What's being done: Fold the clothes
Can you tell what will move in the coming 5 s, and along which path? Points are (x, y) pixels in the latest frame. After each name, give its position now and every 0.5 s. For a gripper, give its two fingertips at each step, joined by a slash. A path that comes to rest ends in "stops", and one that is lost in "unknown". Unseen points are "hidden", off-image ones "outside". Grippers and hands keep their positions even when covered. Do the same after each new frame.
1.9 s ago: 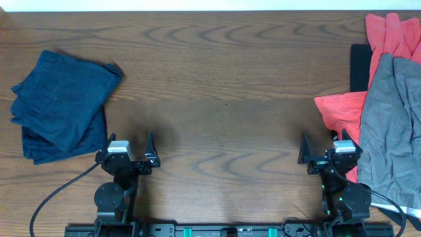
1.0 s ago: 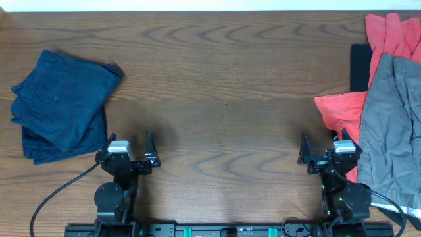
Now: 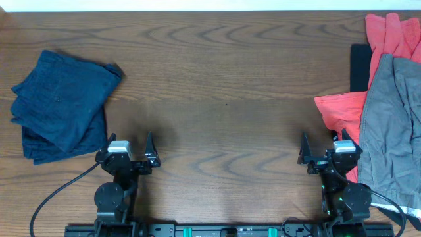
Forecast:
grey shorts: (394, 135) (394, 135) (394, 135) (394, 135) (394, 135) (394, 135) (394, 135) (394, 135) (390, 135) (380, 135) (369, 135)
robot's left gripper: (116, 135)/(150, 134) (118, 135)/(151, 133) (125, 130)/(157, 129) (126, 128)/(159, 124) (125, 132)/(158, 127) stops
robot's right gripper: (304, 133)/(341, 130) (302, 133)/(337, 131) (301, 125)/(337, 119) (294, 111)/(328, 107) (328, 113)/(363, 120) (357, 123)/(379, 134) (360, 121)/(382, 133) (362, 115)/(384, 128) (367, 123)/(374, 127) (369, 122)/(369, 122) (340, 86)/(340, 86)

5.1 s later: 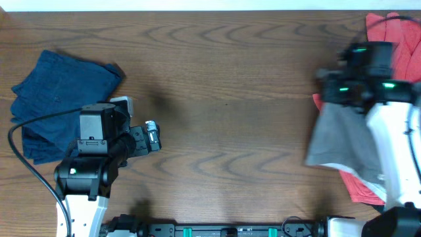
grey shorts: (367, 135) (301, 110) (292, 106) (286, 104) (286, 104) (271, 103) (197, 98) (179, 96) (178, 96) (180, 97) (211, 122)
robot's left gripper: (125, 133)/(158, 128) (125, 133)/(158, 128) (130, 122)/(162, 119) (164, 121)/(190, 112) (187, 118)/(207, 106) (200, 122)/(200, 122) (94, 76)/(109, 62) (130, 157)/(156, 137) (147, 178)/(174, 161) stops
robot's right gripper: (315, 89)/(315, 89) (207, 74)/(228, 69) (283, 80)/(318, 84) (329, 107)/(365, 119) (325, 108)/(360, 120) (325, 108)/(360, 120) (323, 108)/(358, 120) (305, 113)/(338, 122) (268, 116)/(292, 121) (281, 134)/(281, 134) (302, 139)/(324, 148)

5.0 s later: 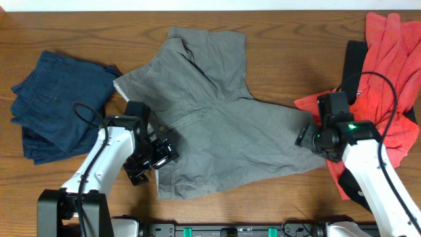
grey shorts: (211, 122) (211, 122) (211, 122) (211, 122) (211, 122) (211, 122) (211, 122) (217, 114) (228, 109) stops
red garment: (375, 102) (375, 102) (382, 104) (387, 112) (389, 116) stops
black garment: (372, 130) (372, 130) (379, 131) (384, 134) stops
robot's left gripper: (149, 179)/(176, 162) (149, 179)/(176, 162) (149, 179)/(176, 162) (150, 178)/(176, 161) (150, 177)/(176, 160) (150, 177)/(177, 160) (150, 177)/(177, 160) (150, 177)/(177, 160) (150, 177)/(176, 160) (151, 191)/(179, 174) (166, 191)/(192, 177)
robot's right gripper: (302, 139)/(324, 148) (332, 125)/(332, 125) (364, 164)/(364, 164) (346, 111)/(350, 115) (265, 75)/(283, 74) (238, 44)/(262, 45) (233, 44)/(243, 44) (266, 52)/(266, 52) (312, 72)/(321, 73) (339, 81)/(356, 88) (332, 92)/(349, 100)

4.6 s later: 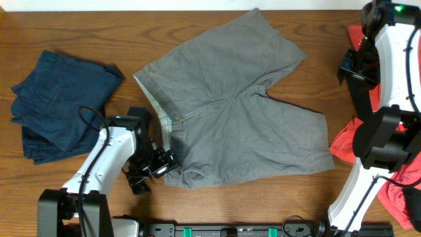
grey shorts: (231, 109) (231, 109) (231, 109) (230, 109) (228, 111) (227, 113) (227, 115) (233, 106) (240, 94) (220, 90) (211, 92)
robot's left gripper: (153, 191)/(180, 174) (167, 190)/(192, 175) (172, 194)/(192, 177) (182, 176)/(183, 176) (179, 183)/(179, 182) (177, 187)/(177, 186) (175, 190)/(176, 190) (177, 181)/(177, 181) (172, 156)/(172, 156) (144, 119)/(144, 119) (135, 108)/(137, 104)
robot's right gripper: (343, 84)/(360, 91) (331, 97)/(348, 105) (316, 146)/(331, 158) (305, 172)/(315, 185) (316, 164)/(325, 176) (326, 170)/(329, 176) (332, 171)/(332, 171) (360, 128)/(360, 128) (348, 57)/(348, 57) (295, 23)/(295, 23) (270, 39)/(274, 39)

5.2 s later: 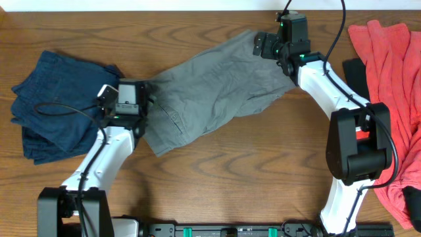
grey shorts: (208, 93) (208, 93) (218, 97) (242, 108) (252, 112) (251, 113) (245, 115) (239, 116) (223, 123) (211, 130) (218, 132)
robot's left gripper: (125, 118)/(141, 94) (135, 125)/(157, 104) (147, 138)/(170, 120) (146, 158)/(171, 141) (153, 129)/(180, 118) (169, 131)/(193, 121) (193, 126)/(195, 125) (183, 119)/(183, 119) (174, 108)/(175, 108) (173, 108)/(174, 107) (197, 117)/(198, 117)
robot's right gripper: (257, 39)/(283, 42) (286, 69)/(309, 75) (282, 81)/(289, 83) (326, 117)/(326, 117) (334, 115)/(346, 120) (333, 92)/(366, 108) (308, 89)/(329, 93) (270, 100)/(270, 100) (205, 136)/(205, 136) (208, 132)/(208, 132) (264, 117)/(265, 117)

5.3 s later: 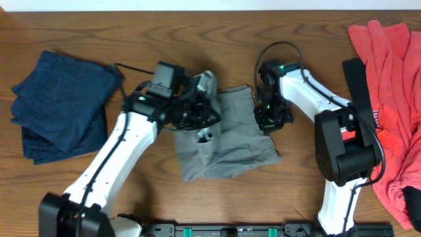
grey shorts: (224, 132) (227, 133) (228, 134) (228, 134) (227, 135) (226, 141) (238, 127) (245, 125) stops
robot's left gripper: (221, 118)/(221, 118) (249, 122)/(249, 121) (250, 121)/(264, 117) (198, 79)/(214, 75) (194, 102)/(209, 98) (187, 126)/(203, 121) (187, 156)/(204, 149) (194, 99)/(220, 101) (199, 107)/(222, 108) (221, 114)/(231, 115) (191, 85)/(192, 85)
robot's right gripper: (266, 134)/(266, 134) (265, 136)/(265, 136) (267, 136)/(267, 136) (280, 97)/(280, 97) (239, 139)/(239, 139) (253, 164)/(255, 164) (275, 111)/(283, 110) (277, 107)/(291, 106) (283, 101)/(308, 101) (285, 108)/(309, 107) (285, 109)/(308, 108)

